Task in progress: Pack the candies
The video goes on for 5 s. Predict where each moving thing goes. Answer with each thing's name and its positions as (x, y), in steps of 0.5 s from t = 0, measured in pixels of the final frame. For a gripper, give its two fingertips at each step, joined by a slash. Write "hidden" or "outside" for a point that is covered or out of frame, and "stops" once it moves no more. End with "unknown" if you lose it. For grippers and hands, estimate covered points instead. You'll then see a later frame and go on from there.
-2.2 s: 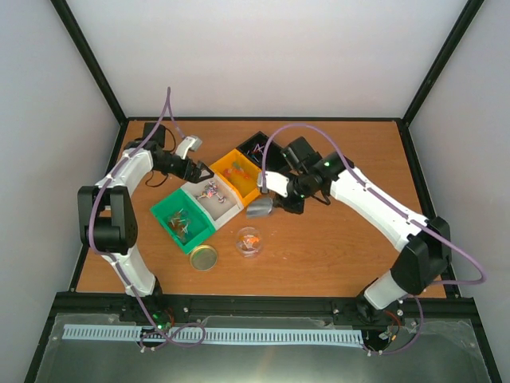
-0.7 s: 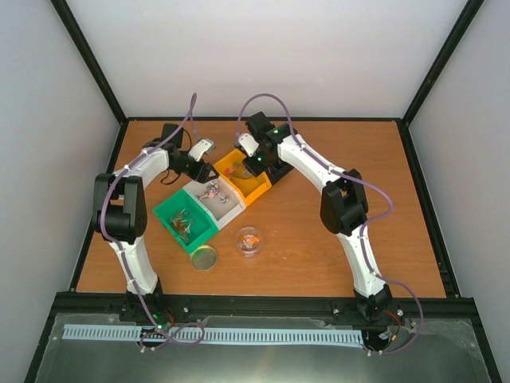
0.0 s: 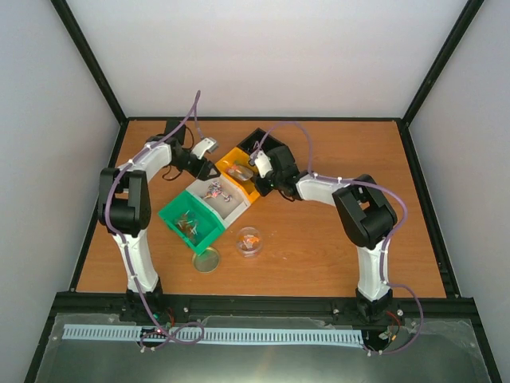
green bin: (191, 222) (191, 222) (191, 222) (191, 222) (191, 222) (191, 222) (191, 222) (191, 222) (191, 222) (191, 222) (206, 215)
white bin: (218, 199) (218, 199) (218, 199) (218, 199) (218, 199) (218, 199) (218, 199) (218, 199) (218, 199) (218, 199) (229, 187)
yellow bin: (244, 174) (244, 174) (244, 174) (244, 174) (244, 174) (244, 174) (244, 174) (244, 174) (243, 174) (242, 173) (247, 162)
black bin: (265, 153) (265, 153) (265, 153) (265, 153) (265, 153) (265, 153) (265, 153) (265, 153) (265, 153) (264, 152) (265, 142)
metal scoop: (243, 173) (242, 174) (250, 170) (252, 173) (261, 209) (270, 228) (271, 230) (270, 225) (258, 215) (240, 201) (247, 189)
robot's left gripper: (213, 169)/(221, 175) (205, 167)/(214, 172) (203, 165)/(213, 170) (203, 164)/(213, 170) (203, 165)/(214, 171) (203, 166)/(214, 172) (204, 165)/(215, 170) (204, 168)/(215, 173) (201, 173)/(213, 179) (199, 178)/(211, 184) (204, 182)/(214, 187)
robot's right gripper: (252, 179)/(252, 179) (252, 180)/(252, 179) (263, 178)/(264, 178) (270, 177)/(271, 177) (282, 212)/(282, 211) (289, 225)/(289, 224) (288, 225)/(287, 224) (288, 224)/(287, 223) (275, 204)/(275, 203) (251, 199)/(251, 199) (258, 185)/(259, 185)

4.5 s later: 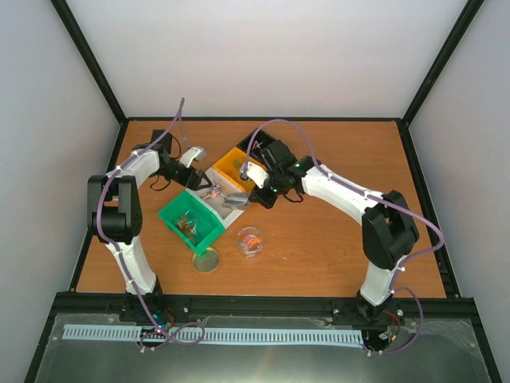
green bin: (191, 222) (207, 215) (216, 215) (217, 215) (218, 215) (218, 216) (216, 213) (212, 210) (209, 208) stops
white bin: (218, 199) (230, 186) (237, 185) (238, 185) (239, 185) (240, 186) (235, 183) (230, 179) (227, 179) stops
yellow bin: (242, 173) (248, 161) (253, 160) (253, 160) (255, 160) (254, 160) (250, 158) (246, 155) (243, 153) stops
black bin: (264, 152) (265, 141) (268, 138) (269, 138) (272, 140) (271, 139) (266, 136) (261, 131) (256, 130) stops
metal scoop: (238, 200) (248, 188) (248, 183) (244, 182) (251, 172) (252, 183) (242, 182) (231, 179) (228, 179) stops
robot's left gripper: (199, 178)/(211, 185) (205, 182)/(215, 187) (212, 181)/(221, 187) (213, 181)/(221, 187) (214, 181)/(223, 187) (214, 181)/(223, 187) (214, 180)/(223, 186) (207, 175)/(216, 179) (204, 175)/(212, 179) (200, 171)/(210, 174) (198, 163)/(209, 167)
robot's right gripper: (251, 199)/(251, 198) (259, 185)/(259, 184) (256, 180)/(256, 179) (252, 178)/(252, 178) (260, 170)/(260, 169) (261, 183)/(262, 182) (249, 181)/(249, 180) (239, 182)/(239, 182) (236, 185)/(236, 184) (235, 186)/(236, 185) (240, 187)/(240, 186)

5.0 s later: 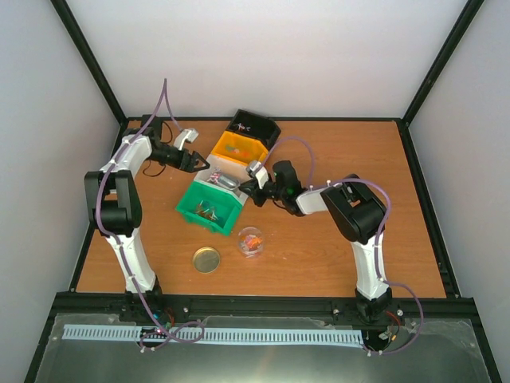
metal scoop: (227, 181) (229, 177) (237, 185) (245, 194) (260, 214) (272, 230) (276, 230) (275, 228) (276, 227) (275, 219) (258, 201)
robot's left gripper: (198, 163)/(209, 166) (198, 163)/(209, 166) (195, 160)/(206, 163) (193, 158)/(204, 160) (194, 158)/(204, 160) (194, 156)/(204, 159) (194, 156)/(205, 159) (195, 160)/(206, 163) (194, 164)/(205, 167) (190, 172)/(202, 177) (189, 183)/(200, 186)
robot's right gripper: (240, 187)/(240, 187) (243, 183)/(243, 182) (249, 178)/(249, 177) (260, 183)/(260, 182) (283, 214)/(282, 213) (293, 225)/(293, 224) (293, 225)/(292, 224) (290, 223)/(290, 222) (289, 221)/(289, 220) (292, 215)/(292, 214) (271, 193)/(271, 192)

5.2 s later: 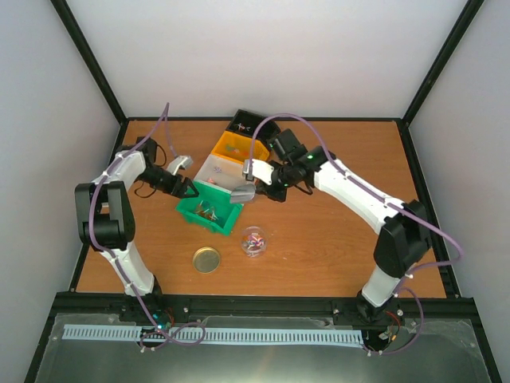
green bin: (209, 207) (214, 210) (222, 212) (225, 213) (222, 214) (222, 216) (221, 216) (221, 214) (223, 213) stops
white bin: (226, 179) (228, 179) (233, 179) (235, 180) (234, 181) (236, 184) (237, 184) (237, 183) stops
yellow bin: (240, 152) (241, 152) (245, 153) (246, 153) (246, 154) (250, 157) stops
black bin: (254, 129) (254, 129) (255, 129) (255, 129) (255, 130) (262, 134) stops
metal scoop: (245, 194) (234, 203) (243, 205) (241, 209) (236, 212) (225, 214) (217, 213) (218, 213) (220, 212) (222, 210) (228, 206)
robot's left gripper: (187, 191)/(198, 195) (191, 205)/(198, 207) (200, 211)/(206, 213) (200, 209)/(207, 210) (200, 209)/(205, 210) (200, 209)/(205, 210) (200, 209)/(205, 210) (200, 208)/(205, 208) (201, 205)/(206, 206) (201, 202)/(205, 202) (200, 198)/(204, 197)
robot's right gripper: (258, 191)/(258, 190) (244, 199)/(245, 198) (256, 201)/(256, 200) (251, 204)/(250, 204) (245, 206)/(244, 205) (235, 211)/(235, 210) (228, 210)/(228, 209) (231, 214)/(231, 213) (234, 213)/(234, 213) (238, 209)/(238, 208) (245, 206)/(246, 205)

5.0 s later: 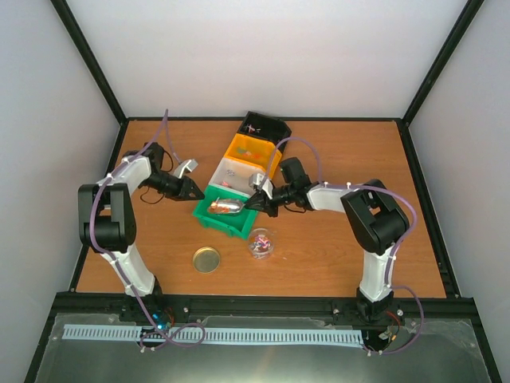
metal scoop: (229, 206) (229, 200) (244, 199) (270, 209) (282, 226) (284, 230) (281, 221) (262, 196) (246, 210) (231, 208) (222, 207)
robot's right gripper: (246, 205)/(246, 205) (248, 200)/(248, 199) (265, 194)/(265, 193) (290, 209)/(290, 208) (301, 223)/(301, 222) (299, 224)/(299, 223) (300, 220)/(300, 219) (271, 191)/(271, 190) (253, 205)/(253, 204) (243, 204)/(243, 203) (234, 206)/(234, 205)

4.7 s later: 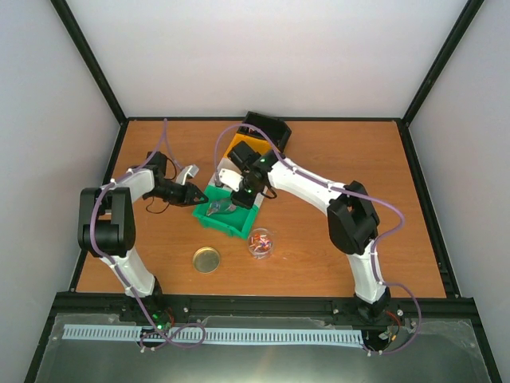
metal scoop: (222, 207) (221, 208) (221, 207) (221, 208) (222, 207) (229, 198) (240, 186) (262, 204) (274, 220) (280, 228) (282, 231)
robot's left gripper: (205, 202)/(208, 201) (205, 201)/(208, 201) (204, 201)/(207, 200) (203, 201)/(207, 200) (200, 203)/(205, 201) (195, 190)/(200, 188) stops
robot's right gripper: (236, 203)/(236, 202) (235, 209)/(235, 208) (235, 209)/(235, 209) (234, 206)/(234, 205) (238, 208)/(238, 208) (246, 200)/(246, 199) (260, 188)/(260, 187) (283, 197)/(283, 196) (294, 219)/(294, 218) (299, 223)/(299, 222) (298, 225)/(298, 224)

